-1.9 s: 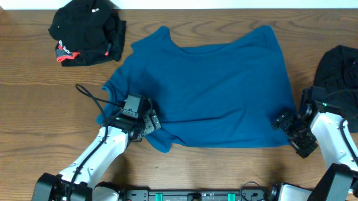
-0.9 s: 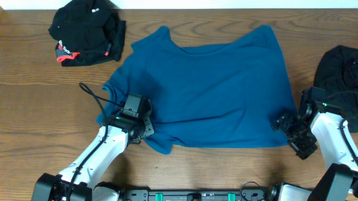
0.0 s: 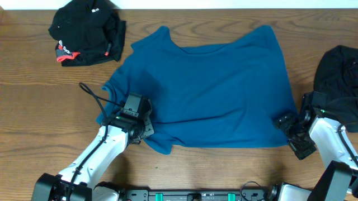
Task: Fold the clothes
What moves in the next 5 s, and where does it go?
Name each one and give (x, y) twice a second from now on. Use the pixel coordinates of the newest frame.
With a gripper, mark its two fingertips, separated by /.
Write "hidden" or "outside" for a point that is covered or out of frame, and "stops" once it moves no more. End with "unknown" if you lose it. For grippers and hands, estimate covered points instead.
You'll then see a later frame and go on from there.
blue t-shirt: (204, 93) (204, 93) (204, 93) (204, 93) (202, 90) (199, 84) stops
robot's left gripper: (147, 125)/(151, 124) (147, 125)/(151, 124) (147, 125)/(151, 124) (146, 127)/(147, 126) (146, 114)/(146, 114) (145, 101)/(145, 101) (139, 96)/(149, 93) (123, 99)/(150, 94) (75, 115)/(102, 96) (63, 139)/(83, 113) (54, 156)/(68, 126)
robot's right gripper: (280, 129)/(296, 152) (281, 131)/(292, 147) (284, 137)/(288, 142) (286, 144)/(286, 144) (290, 123)/(290, 123) (286, 101)/(286, 101) (267, 84)/(270, 88) (255, 70)/(271, 78) (187, 97)/(205, 89) (158, 110)/(174, 96) (145, 133)/(156, 114)

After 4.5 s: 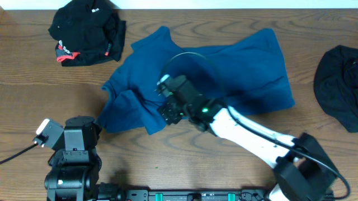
robot's left gripper: (63, 139)/(83, 113) (54, 156)/(68, 126) (55, 157)/(69, 127) (55, 157)/(69, 127) (55, 157)/(69, 127) (55, 157)/(69, 127) (55, 158)/(69, 127) (55, 158)/(69, 128) (67, 151)/(83, 123) (81, 135)/(104, 116) (93, 128)/(117, 113)
robot's right gripper: (158, 110)/(174, 96) (145, 133)/(156, 114) (146, 141)/(155, 123) (151, 140)/(158, 125) (151, 134)/(156, 126) (153, 133)/(156, 128) (152, 115)/(152, 115) (168, 82)/(168, 82) (168, 84)/(190, 70) (207, 92)/(236, 89) (231, 87)/(252, 98)

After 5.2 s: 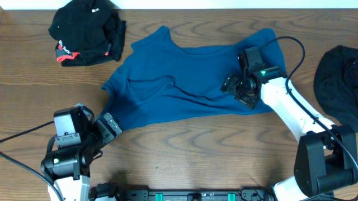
robot's right gripper: (224, 88)/(242, 100) (223, 94)/(239, 109) (225, 92)/(239, 106) (226, 92)/(235, 102) (227, 91)/(233, 98) (234, 89)/(238, 93) (244, 80)/(244, 80) (235, 73)/(236, 74) (215, 101)/(217, 102) (215, 102)/(216, 102) (211, 91)/(213, 92)

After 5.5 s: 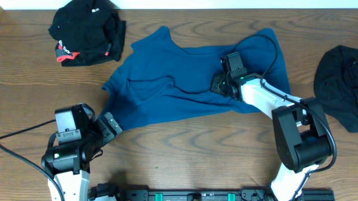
blue t-shirt: (198, 82) (198, 82) (198, 82) (198, 82) (198, 82) (198, 82) (198, 82) (199, 81) (198, 83) (200, 89) (201, 92)
robot's left gripper: (96, 129)/(119, 113) (106, 123)/(131, 115) (132, 115)/(155, 109) (133, 113)/(145, 109) (137, 113)/(147, 111) (133, 113)/(143, 111) (129, 113)/(139, 111) (129, 112)/(134, 111) (125, 120)/(130, 119) (120, 126)/(125, 125) (115, 125)/(122, 123)
robot's right gripper: (216, 86)/(218, 86) (245, 81)/(251, 83) (265, 91)/(273, 94) (269, 91)/(271, 91) (270, 89)/(272, 89) (267, 95)/(269, 96) (269, 98)/(270, 99) (270, 97)/(271, 97) (275, 97)/(277, 97) (286, 106)/(289, 106) (303, 106)/(307, 107)

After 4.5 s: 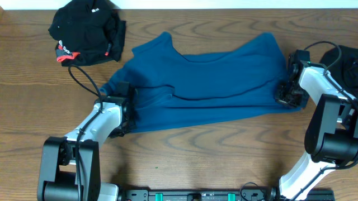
robot's left gripper: (120, 126)/(125, 125) (115, 125)/(122, 123) (112, 91)/(134, 88) (124, 35)/(154, 37) (135, 17)/(161, 19) (132, 30)/(156, 31) (131, 37)/(154, 36) (135, 41)/(155, 39) (142, 41)/(149, 40) stops
robot's right gripper: (286, 106)/(289, 106) (303, 106)/(307, 107) (273, 70)/(298, 81) (267, 31)/(294, 39) (253, 39)/(277, 47) (251, 47)/(275, 54) (251, 52)/(275, 59) (252, 53)/(277, 59) (253, 50)/(278, 55) (248, 45)/(269, 54) (242, 36)/(258, 48)

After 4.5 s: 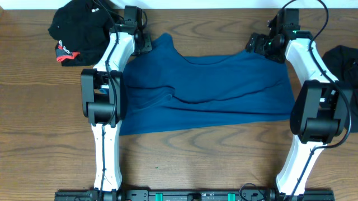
robot's right gripper: (248, 45)/(269, 54) (242, 36)/(258, 48) (243, 38)/(260, 50) (268, 30)/(290, 40) (273, 37)/(294, 44) (265, 35)/(286, 39) (256, 40)/(277, 42) (259, 42)/(278, 43) (264, 43)/(273, 44) (271, 45)/(271, 45) (275, 44)/(275, 44)

